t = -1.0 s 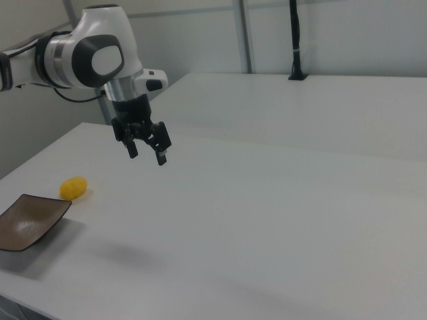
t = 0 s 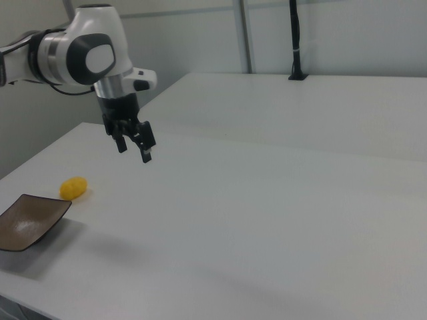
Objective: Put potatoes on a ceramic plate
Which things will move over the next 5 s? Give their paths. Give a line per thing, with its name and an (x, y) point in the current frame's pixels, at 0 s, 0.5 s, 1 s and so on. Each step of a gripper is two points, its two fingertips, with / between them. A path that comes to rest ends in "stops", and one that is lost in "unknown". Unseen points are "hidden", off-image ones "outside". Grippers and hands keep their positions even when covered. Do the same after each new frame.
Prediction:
yellow potato: (73, 188) (73, 188) (73, 188) (73, 188) (73, 188) (75, 189) (76, 183) (74, 167) (60, 176) (46, 188) (23, 215)
gripper: (147, 162)/(125, 153) (123, 156)/(106, 145) (101, 164)/(84, 152) (86, 175)/(70, 163) (81, 184)/(66, 172) (82, 195)/(66, 184) (82, 194)/(71, 186) (81, 172)/(69, 164) (64, 175)/(52, 169) (49, 192)/(35, 187) (51, 195)/(32, 189)

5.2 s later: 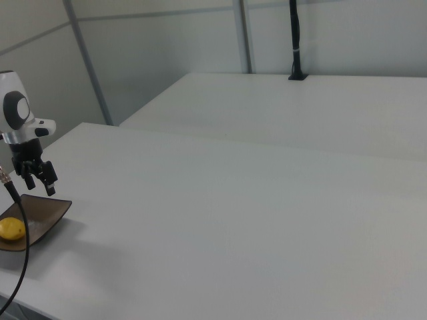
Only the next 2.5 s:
gripper: (51, 195)/(32, 189) (56, 190)/(35, 186) (100, 167)/(75, 164) (144, 156)/(119, 151) (164, 160)/(138, 150) (171, 166)/(145, 156)

